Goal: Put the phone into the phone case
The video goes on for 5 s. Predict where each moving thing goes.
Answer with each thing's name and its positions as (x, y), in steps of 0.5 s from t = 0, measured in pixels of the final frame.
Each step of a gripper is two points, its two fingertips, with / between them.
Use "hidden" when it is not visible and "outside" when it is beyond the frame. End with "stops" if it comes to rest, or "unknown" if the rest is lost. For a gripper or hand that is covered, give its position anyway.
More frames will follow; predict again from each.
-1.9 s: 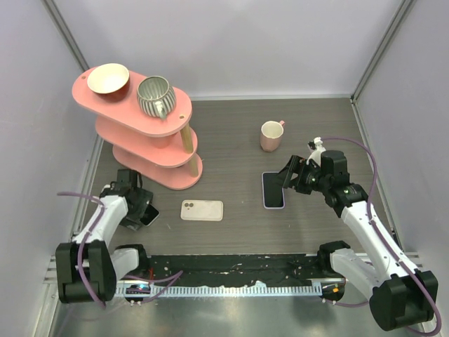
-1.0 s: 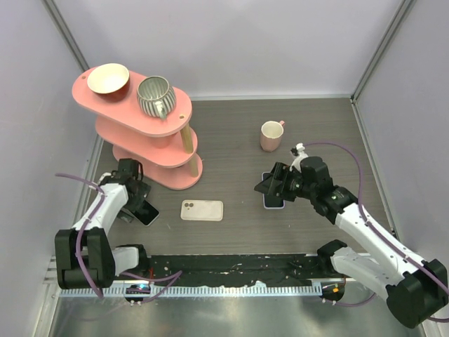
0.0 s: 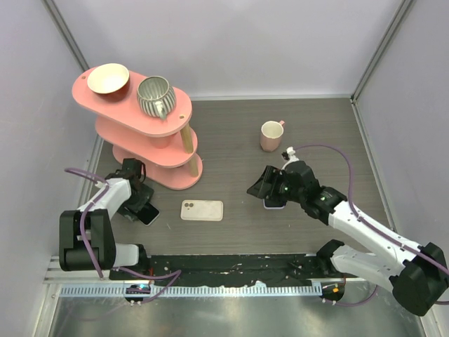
black-screen phone: (140, 209) (141, 210) (143, 213) (146, 212) (155, 211) (167, 210) (181, 213) (212, 212) (226, 218) (229, 219) (229, 220)
cream phone case: (202, 211) (202, 211) (202, 211) (202, 211) (216, 216) (228, 218) (229, 220) stops
robot's left gripper: (136, 218)/(147, 201) (137, 221)/(146, 206) (138, 223)/(148, 207) (141, 220)/(152, 205) (149, 217)/(163, 205) (161, 215)/(177, 205) (173, 217)/(189, 211) (203, 209)/(221, 214) (221, 212)/(238, 218) (222, 215)/(239, 220) (223, 216)/(240, 221)
robot's right gripper: (248, 191)/(263, 196) (231, 201)/(244, 205) (223, 209)/(234, 211) (222, 210)/(228, 210) (236, 208)/(236, 208) (239, 198)/(239, 198) (235, 205)/(237, 184) (265, 164)/(289, 160) (300, 167)/(323, 175) stops

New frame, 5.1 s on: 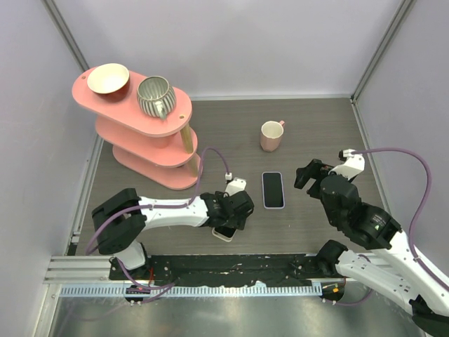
robot's left gripper: (223, 216)/(241, 221) (221, 218)/(239, 223) (220, 220)/(238, 225) (219, 220)/(238, 225) (217, 220)/(240, 226) (215, 208)/(235, 211) (205, 220)/(213, 220) (210, 228)/(216, 228) (214, 228)/(218, 227) (217, 232)/(222, 231) (212, 224)/(215, 224)
robot's right gripper: (298, 170)/(322, 177) (297, 170)/(321, 177) (296, 170)/(320, 177) (295, 171)/(318, 178) (295, 171)/(319, 178) (277, 186)/(292, 191) (251, 223)/(258, 225) (249, 218)/(256, 220) (246, 216)/(253, 217) (242, 212)/(249, 213) (248, 211)/(253, 212)

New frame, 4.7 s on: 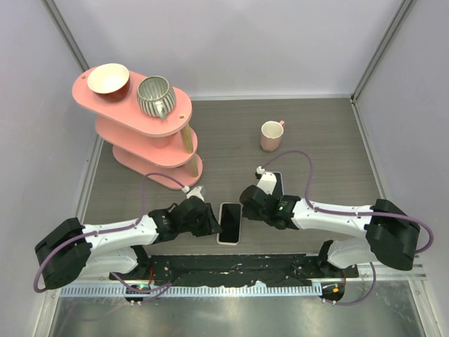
robot's left gripper: (216, 230)/(221, 229) (210, 224)/(210, 224) (215, 225)/(215, 225) (216, 225)/(216, 225) (211, 226)/(211, 226) (209, 220)/(209, 220) (214, 217)/(214, 217) (207, 219)/(214, 217) (206, 219)/(217, 215) (216, 215)/(221, 213) (218, 216)/(220, 215)
robot's right gripper: (244, 209)/(251, 210) (249, 217)/(252, 218) (239, 220)/(243, 220) (239, 215)/(243, 216) (241, 213)/(246, 214) (245, 202)/(250, 202) (231, 201)/(236, 201) (243, 201)/(249, 202) (237, 202)/(256, 199) (236, 213)/(254, 208) (227, 214)/(243, 211)

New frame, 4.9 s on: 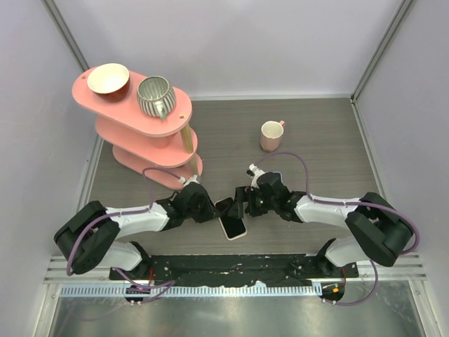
black-screen phone: (231, 218) (231, 219) (230, 221) (230, 222) (230, 223) (230, 223) (229, 217) (227, 207) (226, 208) (224, 211) (224, 213)
cream phone case: (231, 218) (231, 219) (230, 221) (230, 222) (230, 224) (230, 223) (229, 217) (227, 207) (226, 208) (224, 211) (224, 213)
robot's left gripper: (218, 215)/(220, 214) (218, 216)/(220, 215) (219, 217)/(220, 216) (219, 218)/(221, 217) (219, 219)/(221, 218) (212, 223)/(219, 220) (211, 209)/(223, 207) (226, 215)/(231, 214) (229, 215)/(229, 215) (227, 219)/(227, 219) (227, 220)/(227, 220)
robot's right gripper: (229, 214)/(245, 211) (222, 212)/(238, 211) (222, 213)/(235, 214) (225, 220)/(235, 221) (230, 223)/(232, 224) (231, 226)/(233, 226) (231, 215)/(232, 215) (229, 208)/(229, 208) (228, 205)/(230, 205) (227, 193)/(228, 193) (227, 194)/(229, 193)

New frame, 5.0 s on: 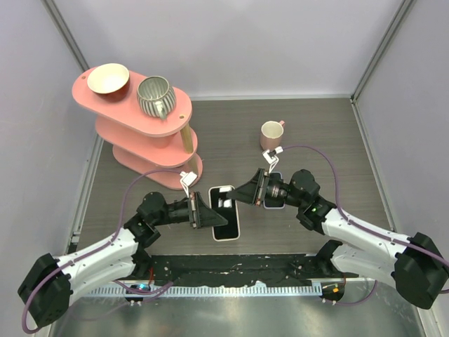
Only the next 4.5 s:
black-screen phone: (224, 213) (223, 209) (222, 205) (222, 208) (222, 211) (228, 203) (234, 200) (239, 202) (243, 203) (243, 203)
cream phone case: (224, 213) (223, 209) (222, 205) (222, 208) (222, 211) (228, 203) (234, 200) (240, 202) stops
robot's left gripper: (227, 220)/(227, 220) (224, 213)/(225, 212) (225, 211)/(226, 211) (225, 212)/(226, 211) (225, 218)/(226, 217) (221, 218)/(224, 217) (191, 203)/(205, 203) (174, 203)/(190, 204) (167, 199)/(184, 201) (158, 193)/(176, 195)
robot's right gripper: (227, 194)/(229, 194) (237, 223)/(237, 221) (235, 225)/(235, 225) (236, 218)/(237, 216) (228, 203)/(232, 202) (230, 198)/(231, 198) (240, 188)/(242, 188) (245, 193)/(247, 193) (245, 188)/(262, 190) (263, 173)/(284, 173)

